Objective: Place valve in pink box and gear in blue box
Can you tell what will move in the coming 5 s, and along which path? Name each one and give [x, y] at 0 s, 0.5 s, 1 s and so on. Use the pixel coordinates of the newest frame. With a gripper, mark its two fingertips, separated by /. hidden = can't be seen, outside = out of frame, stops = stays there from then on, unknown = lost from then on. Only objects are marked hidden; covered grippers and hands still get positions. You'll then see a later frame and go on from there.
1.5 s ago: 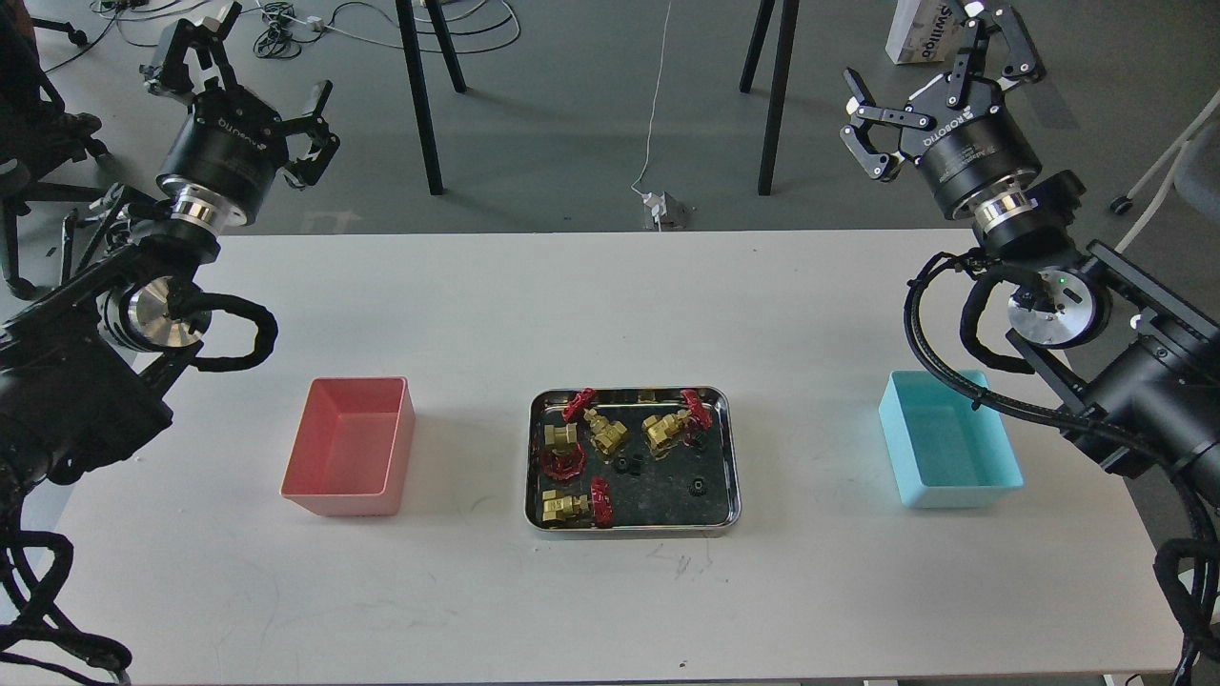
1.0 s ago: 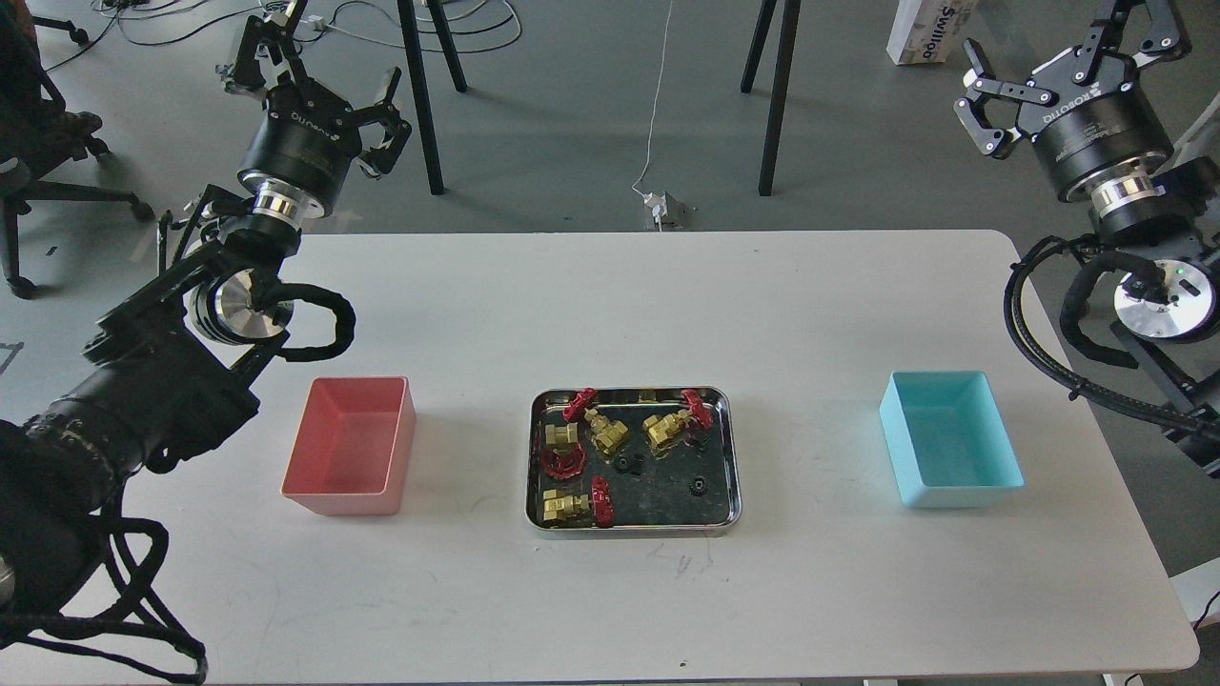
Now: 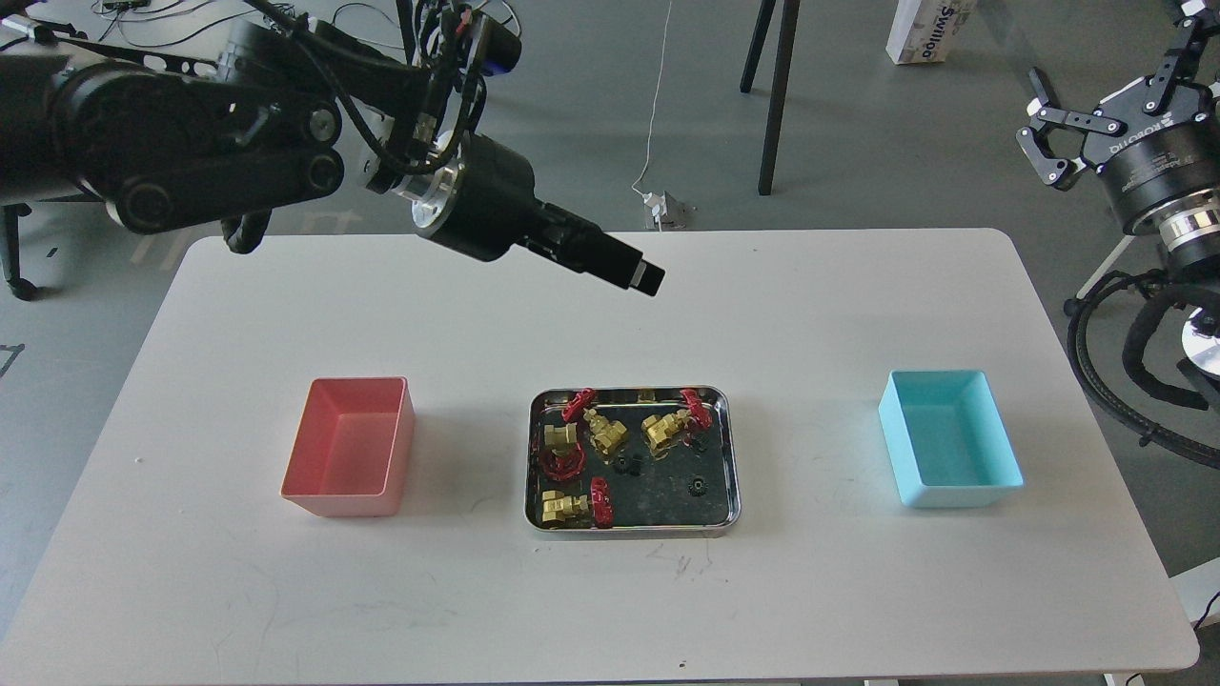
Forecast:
brass valve with red handwheel: [560, 452] [560, 452] [560, 452] [560, 452] [560, 452] [559, 452] [551, 435] [519, 397] [407, 362] [340, 399] [343, 417]
robot's left gripper: [645, 281]/[584, 259] [584, 439]/[545, 382] [578, 457]/[543, 405] [572, 447]/[548, 409] [567, 455]/[548, 424] [564, 440]/[555, 426] [554, 426]/[547, 416] [536, 368]/[528, 358] [394, 343]/[385, 333] [330, 384]/[321, 374] [342, 420]/[333, 410]
robot's right gripper: outside/[1039, 66] outside outside outside outside outside outside outside outside outside outside

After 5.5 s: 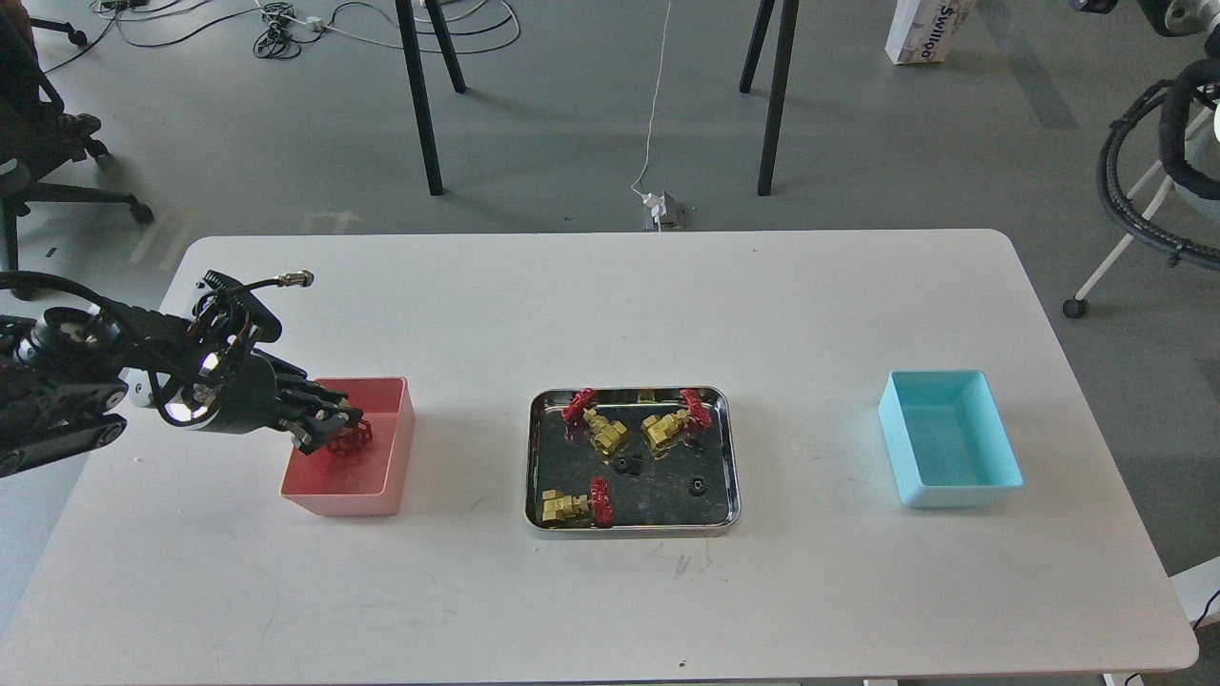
brass valve with red handwheel: [345, 429] [370, 423] stops
robot's left gripper: [344, 419]/[332, 407] [356, 425]/[331, 398] [432, 241]/[388, 229] outside outside/[513, 8] outside/[521, 32] outside/[528, 58] [474, 10]/[536, 83] [478, 14]/[540, 87] [476, 23]/[537, 95] [478, 27]/[538, 99]
robot's right gripper: outside outside outside outside/[915, 36] [660, 322]/[724, 294] [696, 464]/[714, 411] [712, 464]/[732, 416] [629, 564]/[646, 512] [659, 527]/[675, 475] [702, 491]/[716, 442] [698, 505]/[713, 458]

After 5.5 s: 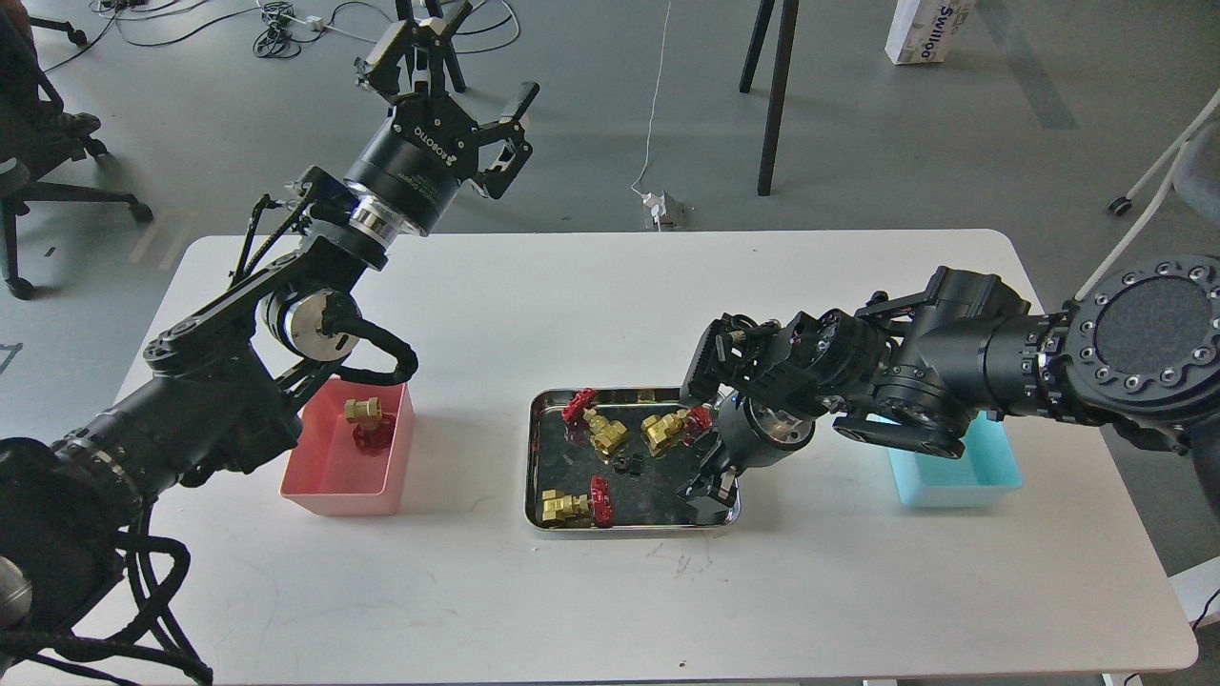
robot's left gripper: [474, 36]/[533, 107] [474, 37]/[533, 108] [474, 41]/[534, 111] [473, 42]/[533, 112] [473, 42]/[532, 112] [479, 45]/[538, 115] [479, 50]/[538, 119] [480, 51]/[539, 120] [498, 56]/[556, 125] [505, 66]/[563, 135] [495, 59]/[553, 128]
robot's right gripper: [686, 498]/[702, 452] [689, 504]/[706, 461] [694, 502]/[710, 462] [689, 510]/[704, 475] [688, 509]/[700, 478] [691, 501]/[698, 483] [690, 494]/[697, 479] [645, 419]/[654, 406] [872, 349]/[885, 343] [925, 414]/[959, 401] [892, 267]/[940, 276]

